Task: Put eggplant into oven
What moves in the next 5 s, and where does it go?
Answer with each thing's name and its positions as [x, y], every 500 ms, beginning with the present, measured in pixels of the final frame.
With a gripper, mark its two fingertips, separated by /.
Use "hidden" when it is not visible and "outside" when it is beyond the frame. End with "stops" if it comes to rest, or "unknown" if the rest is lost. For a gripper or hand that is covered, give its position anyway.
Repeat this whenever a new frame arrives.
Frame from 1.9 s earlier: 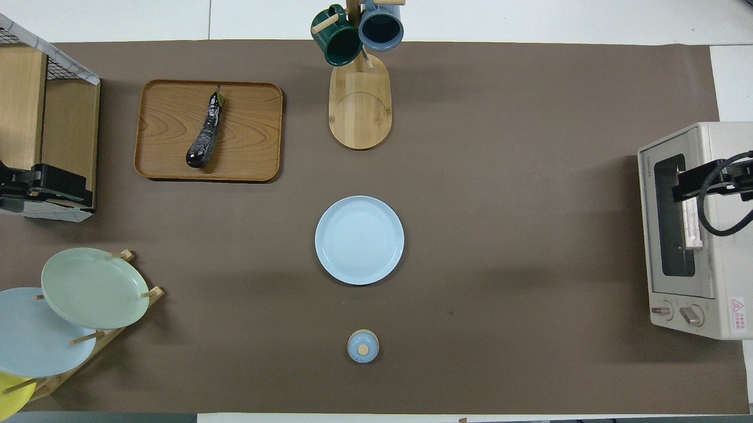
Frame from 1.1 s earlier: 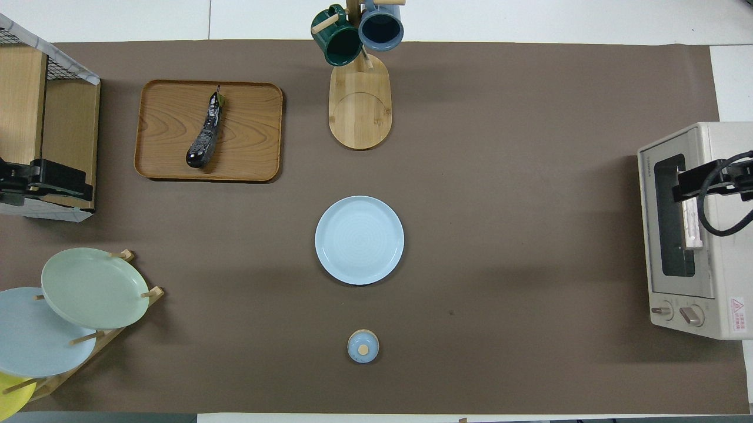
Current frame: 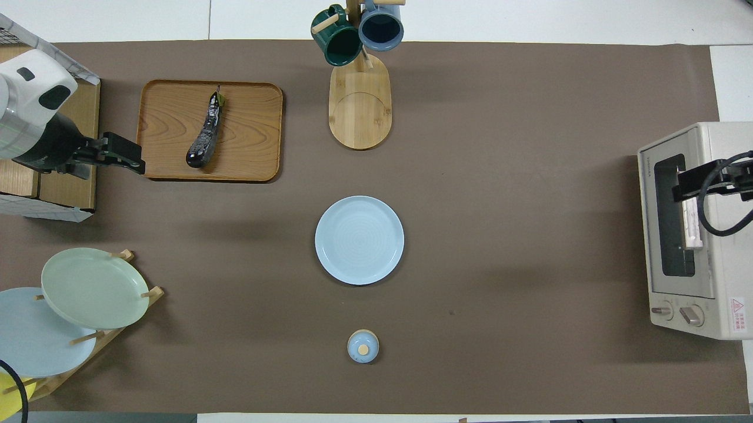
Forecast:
dark purple eggplant: [206, 130] [206, 130] [206, 130] [206, 130] [205, 130] [199, 126] [224, 151] [306, 216] [359, 236] stops
oven door with glass window: [676, 214] [676, 214] [676, 214] [676, 214] [676, 214] [676, 214] [668, 215] [646, 216] [624, 219] [610, 221] [609, 221]
robot's left gripper: [138, 166]/[86, 171] [168, 150]/[121, 154] [198, 140]/[157, 139] [215, 140]/[176, 138] [222, 147]/[190, 144] [207, 138]/[191, 137] [226, 162]/[207, 163] [319, 225]/[299, 226] [371, 248]/[354, 249] [373, 246]/[351, 247] [353, 224]/[309, 226]
robot's right gripper: [743, 193]/[680, 194] [737, 186]/[679, 187] [680, 201]/[675, 201] [685, 211]/[684, 211] [689, 215]/[689, 215] [697, 216]/[697, 216] [691, 216]/[691, 216] [638, 211]/[637, 211] [592, 204]/[592, 204] [568, 205]/[568, 205] [535, 208]/[534, 208]

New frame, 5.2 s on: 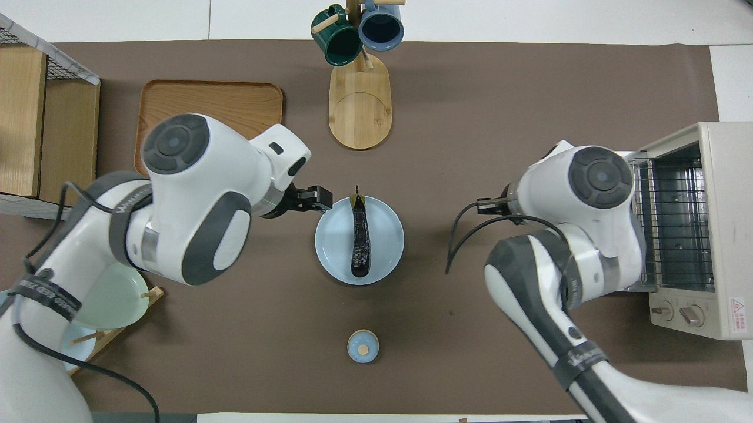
dark purple eggplant: [360, 237] [360, 237] [360, 237] [360, 237] [388, 233] [429, 226] hidden hidden [673, 220] stops
light blue plate: [359, 240] hidden [359, 240] [359, 240] [387, 235] [430, 228] [597, 220] [669, 219] stops
robot's left gripper: [322, 205]/[277, 208] [221, 171]/[175, 173] [168, 167]/[117, 166] [105, 179]/[42, 177] [97, 203]/[33, 201] [96, 191]/[35, 192] [91, 188]/[28, 189] [84, 191]/[21, 193] [85, 192]/[22, 193] [81, 192]/[17, 193] [80, 192]/[16, 193]
robot's right gripper: [496, 209]/[496, 209] [346, 239]/[343, 239] [308, 243]/[295, 244] [319, 250]/[307, 252] [324, 253]/[322, 254] [379, 236]/[378, 236] [540, 221]/[539, 222] [630, 227]/[628, 227] [630, 234]/[628, 234] [635, 234]/[627, 236] [625, 226]/[617, 228]

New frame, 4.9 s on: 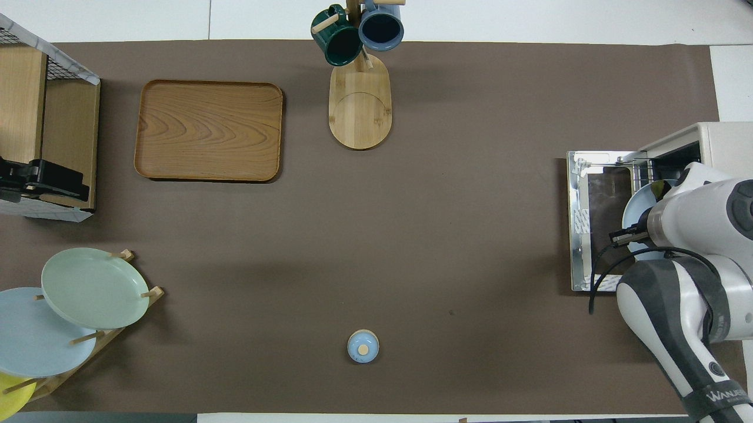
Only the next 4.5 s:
light blue plate: [668, 224] hidden [671, 227] [671, 227] [675, 227] hidden [711, 227] stops
oven door with glass window: [609, 221] [609, 221] [609, 221] [609, 221] [617, 219] [654, 215] [674, 214] stops
robot's right gripper: [634, 231]/[625, 233] [565, 224]/[565, 224] [554, 228]/[554, 228] [563, 231]/[563, 231] [575, 223]/[575, 223] [651, 209]/[651, 210] [687, 217]/[686, 217] [728, 205]/[704, 211] [736, 199]/[672, 210] [736, 194]/[671, 201]

